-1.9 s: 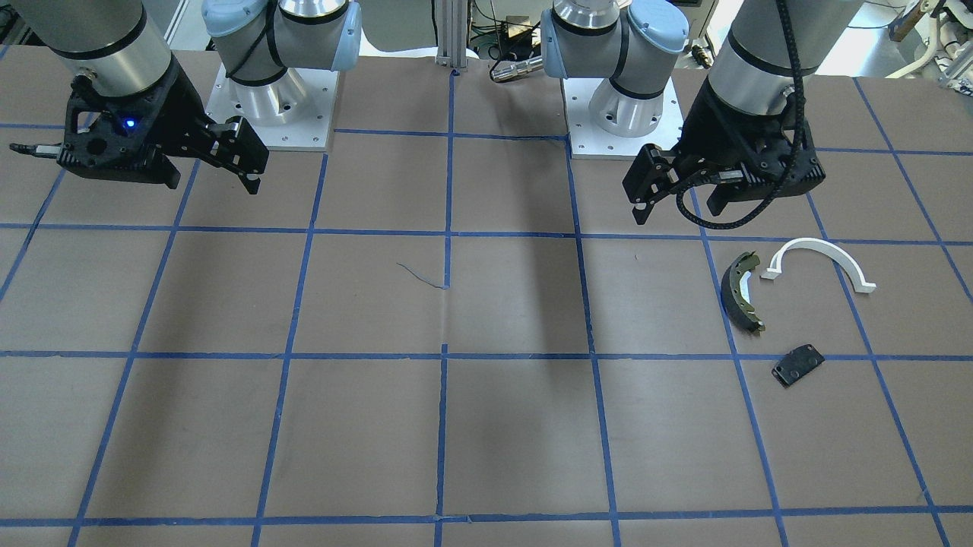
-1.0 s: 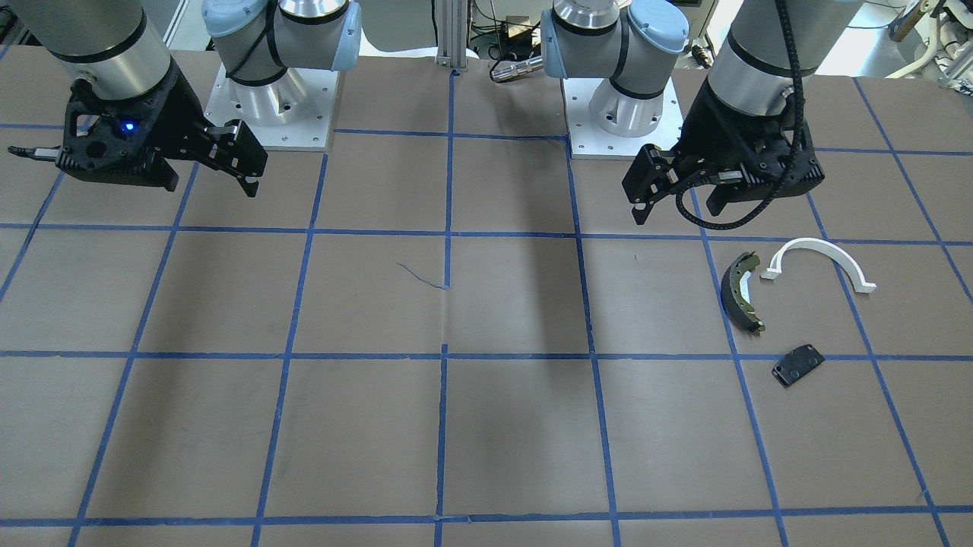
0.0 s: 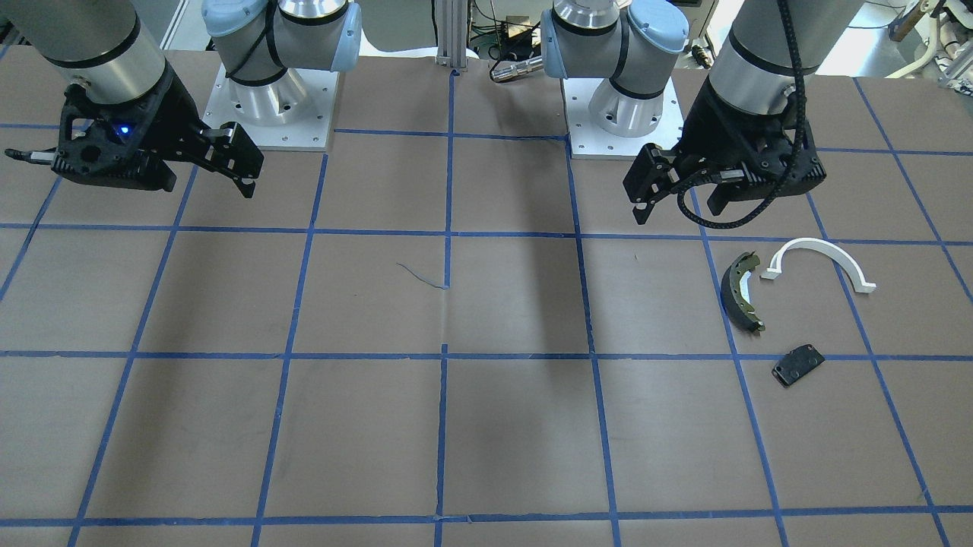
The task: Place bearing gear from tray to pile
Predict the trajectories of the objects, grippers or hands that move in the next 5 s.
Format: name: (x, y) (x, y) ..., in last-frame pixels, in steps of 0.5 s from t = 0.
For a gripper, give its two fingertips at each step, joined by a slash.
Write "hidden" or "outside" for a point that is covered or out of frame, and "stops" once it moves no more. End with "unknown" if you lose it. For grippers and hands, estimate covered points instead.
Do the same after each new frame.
robot's right gripper: (249, 192)/(176, 186) (207, 201)/(135, 193) (135, 202)/(64, 202) (100, 233)/(30, 234) (33, 265)/outside outside outside outside outside outside outside

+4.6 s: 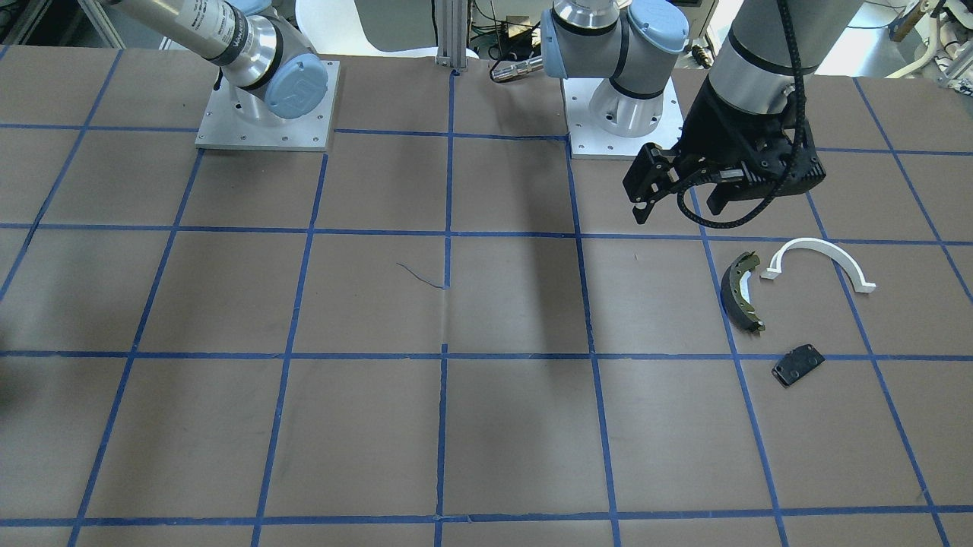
robot's right gripper: outside outside outside outside outside outside outside (20, 352)/(4, 360) (153, 368)/(137, 373) (305, 357)/(291, 359) (416, 336)/(404, 337)

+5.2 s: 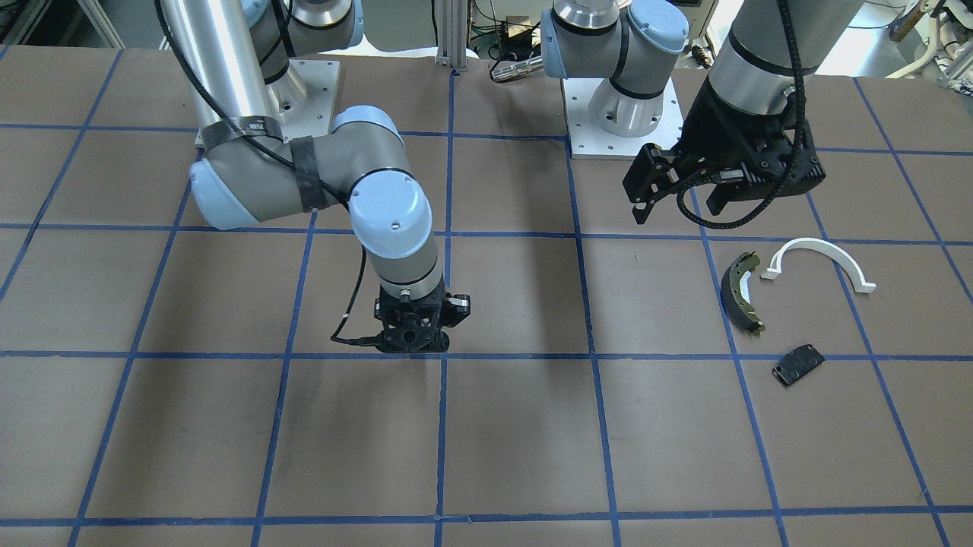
robot's left gripper: (708, 212)/(640, 220) (703, 222)/(638, 231) (674, 251)/(615, 259) (580, 286)/(526, 293) (516, 301)/(465, 306) (502, 307)/(452, 311) (490, 315)/(458, 317) (482, 320)/(469, 321) (551, 319)/(538, 320) (679, 308)/(665, 308) (784, 290)/(771, 288)
robot's right gripper: (446, 327)/(434, 327) (485, 310)/(460, 311) (445, 322)/(389, 327) (290, 327)/(225, 338) (101, 307)/(29, 327) outside outside outside outside outside outside

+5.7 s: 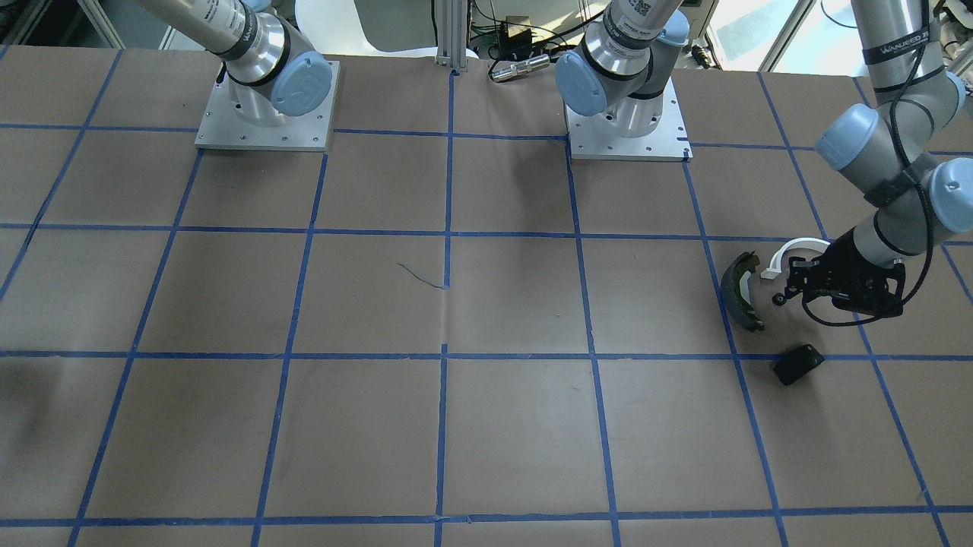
robot's left gripper: (801, 298)/(786, 295) (826, 301)/(779, 292) (798, 279)/(741, 273) (740, 237)/(675, 235) (698, 179)/(625, 173) (693, 173)/(620, 167) (691, 175)/(619, 168) (655, 207)/(587, 202) (566, 275)/(508, 274) (516, 301)/(463, 301) (508, 313)/(457, 313)
robot's right gripper: outside outside (195, 357)/(178, 359) (346, 359)/(331, 359) (442, 337)/(428, 337) (484, 313)/(469, 312) (476, 320)/(425, 318) (340, 322)/(276, 320) (250, 250)/(177, 243) (255, 229)/(180, 223) (275, 226)/(202, 222)

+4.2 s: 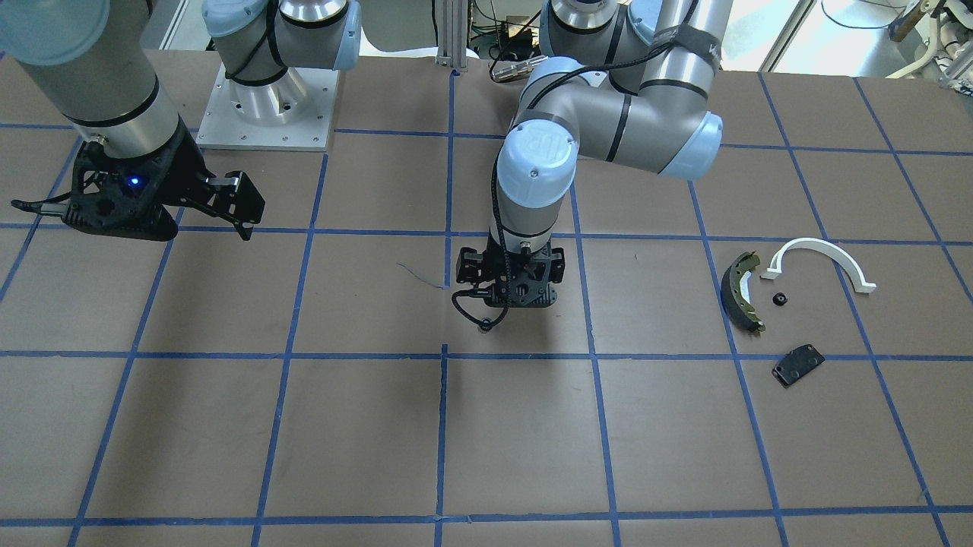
small black bearing gear: (485, 324) hidden hidden hidden hidden hidden hidden hidden hidden (803, 293) (803, 293)
robot's left gripper: (534, 289)/(479, 288) (511, 307)/(459, 308) (506, 317)/(457, 317) (490, 323)/(471, 323) (504, 323)/(491, 324) (602, 299)/(588, 300) (722, 266)/(707, 266) (802, 272)/(788, 271) (816, 283)/(803, 282) (824, 285)/(795, 283) (839, 276)/(787, 272)
robot's right gripper: (247, 234)/(173, 227) (267, 227)/(194, 222) stops

